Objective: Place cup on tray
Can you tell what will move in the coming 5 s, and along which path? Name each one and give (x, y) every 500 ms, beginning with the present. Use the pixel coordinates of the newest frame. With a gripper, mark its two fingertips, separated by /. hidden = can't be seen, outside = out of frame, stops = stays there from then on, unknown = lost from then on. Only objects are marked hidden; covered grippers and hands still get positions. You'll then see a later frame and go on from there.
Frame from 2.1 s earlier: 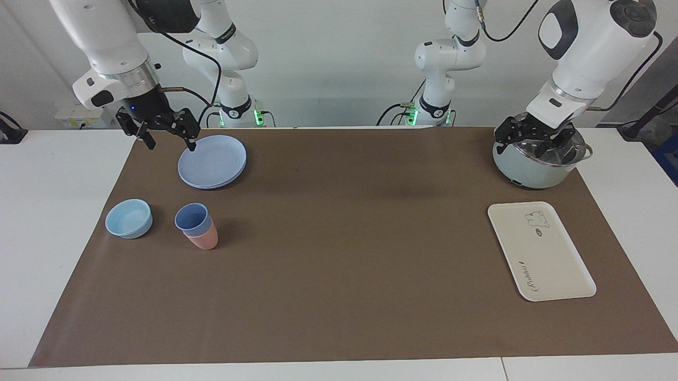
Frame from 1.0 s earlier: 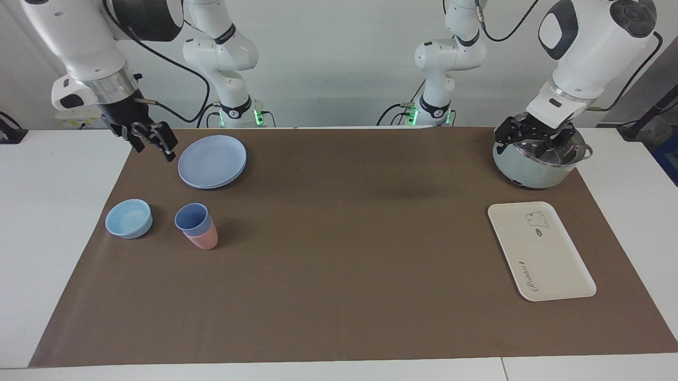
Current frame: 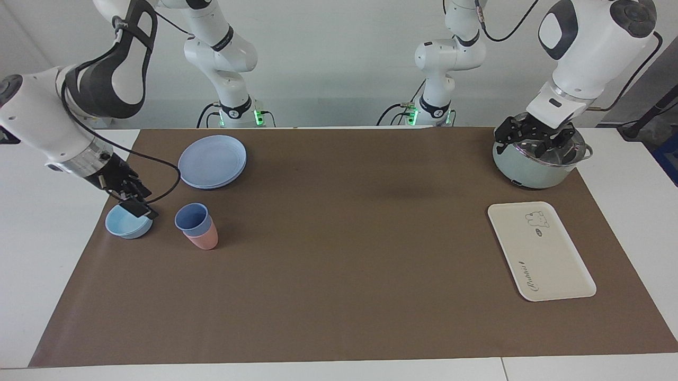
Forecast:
blue cup: (196, 223) (196, 223) (197, 224) (198, 224) (223, 218) (277, 189) (318, 179) (342, 173) stops
pink cup: (199, 231) (199, 231) (200, 231) (201, 232) (226, 224) (278, 198) (318, 190) (341, 186) stops
robot's left gripper: (502, 151)/(538, 154) (502, 151)/(538, 154) (502, 151)/(538, 154) (502, 151)/(538, 154) (502, 151)/(538, 154) (502, 151)/(538, 154) (501, 150)/(537, 153) (450, 154)/(483, 151) (381, 157)/(411, 153) (358, 169)/(379, 167) (361, 175)/(365, 175)
robot's right gripper: (157, 208)/(161, 229) (174, 231)/(176, 253) (193, 233)/(194, 256) (207, 229)/(208, 252) (238, 217)/(241, 236) (278, 197)/(281, 218) (317, 188)/(319, 209) (342, 183)/(343, 204) stops

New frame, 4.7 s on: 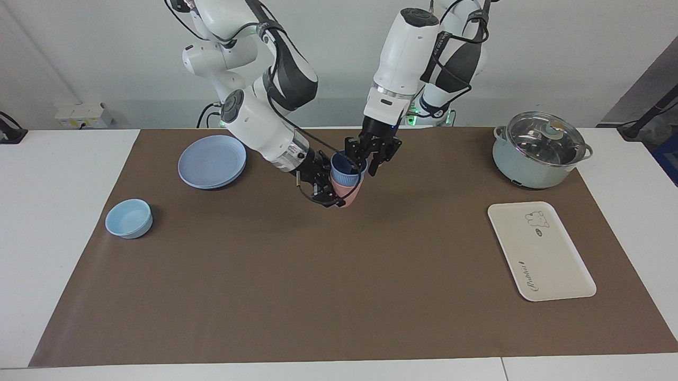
blue cup: (346, 173) (346, 170) (383, 171) (428, 176) (506, 200) (533, 215) (528, 222) (523, 225) stops
pink cup: (344, 186) (343, 187) (338, 191) (327, 196) (282, 209) (229, 214) (205, 225) (199, 225) stops
robot's left gripper: (355, 174)/(372, 172) (361, 173)/(365, 172) (370, 163)/(372, 163) (443, 172)/(445, 172) (526, 203)/(528, 203) (550, 222)/(551, 221) (539, 225)/(541, 225) (532, 224)/(557, 224) (509, 191)/(544, 195) (492, 164)/(528, 167) (501, 148)/(537, 151)
robot's right gripper: (342, 184)/(343, 204) (341, 184)/(342, 205) (340, 185)/(341, 206) (325, 194)/(323, 215) (275, 208)/(269, 231) (221, 216)/(214, 237) (212, 223)/(205, 244) (208, 223)/(201, 243) (206, 223)/(198, 246) (197, 225)/(187, 249) (160, 216)/(157, 235)

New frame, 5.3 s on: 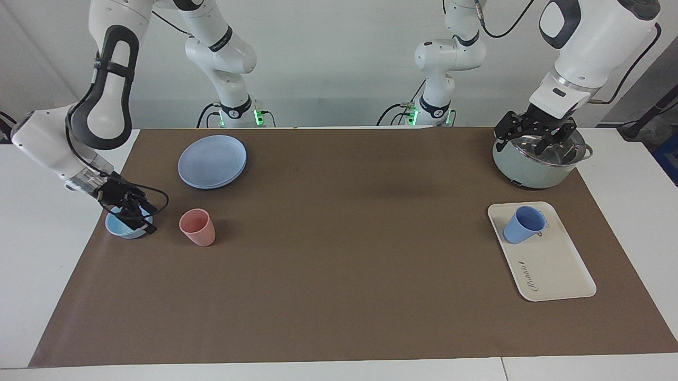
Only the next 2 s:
robot's right gripper: (149, 200)/(158, 214) (159, 179)/(187, 184) (178, 168)/(214, 168) (165, 142)/(205, 142) (162, 142)/(200, 144)

